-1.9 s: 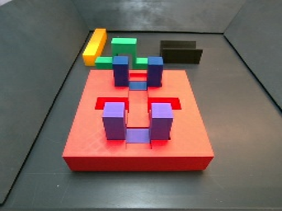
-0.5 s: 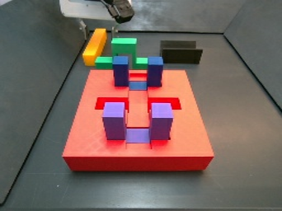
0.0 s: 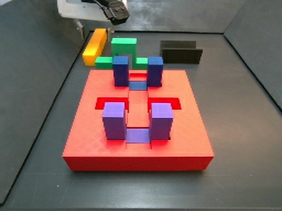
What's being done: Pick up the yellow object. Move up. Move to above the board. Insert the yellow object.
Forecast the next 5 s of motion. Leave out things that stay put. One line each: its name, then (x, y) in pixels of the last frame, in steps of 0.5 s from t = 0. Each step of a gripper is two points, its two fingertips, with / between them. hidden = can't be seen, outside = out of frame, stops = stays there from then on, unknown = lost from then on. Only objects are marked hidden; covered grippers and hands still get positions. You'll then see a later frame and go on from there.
long yellow block: (95, 47) (95, 47) (95, 47) (95, 47) (95, 47) (94, 47) (92, 47) (90, 47) (88, 48) (88, 43) (83, 16)
gripper: (108, 41)/(84, 39) (108, 43)/(84, 41) (107, 45)/(83, 43) (107, 46)/(83, 44) (104, 47)/(81, 46) (104, 47)/(81, 46) (98, 47)/(87, 46) (98, 47)/(87, 47) (92, 48)/(82, 48) (95, 46)/(84, 45) (94, 19)/(82, 18)

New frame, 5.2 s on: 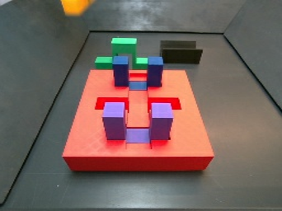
long yellow block: (79, 1) hidden hidden hidden hidden hidden (156, 63) (139, 74) (135, 80) (136, 84) (137, 88)
gripper: outside outside outside outside outside (170, 12)/(144, 13) (165, 56)/(142, 56) (150, 70)/(129, 70) (146, 73)/(125, 74) (148, 76)/(128, 76) (146, 81)/(126, 81)

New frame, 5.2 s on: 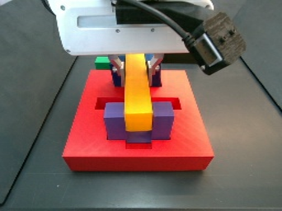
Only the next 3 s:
long yellow block: (137, 89) (137, 98) (139, 104) stops
gripper: (146, 83)/(126, 83) (146, 90)/(127, 91) (147, 96)/(128, 97) stops

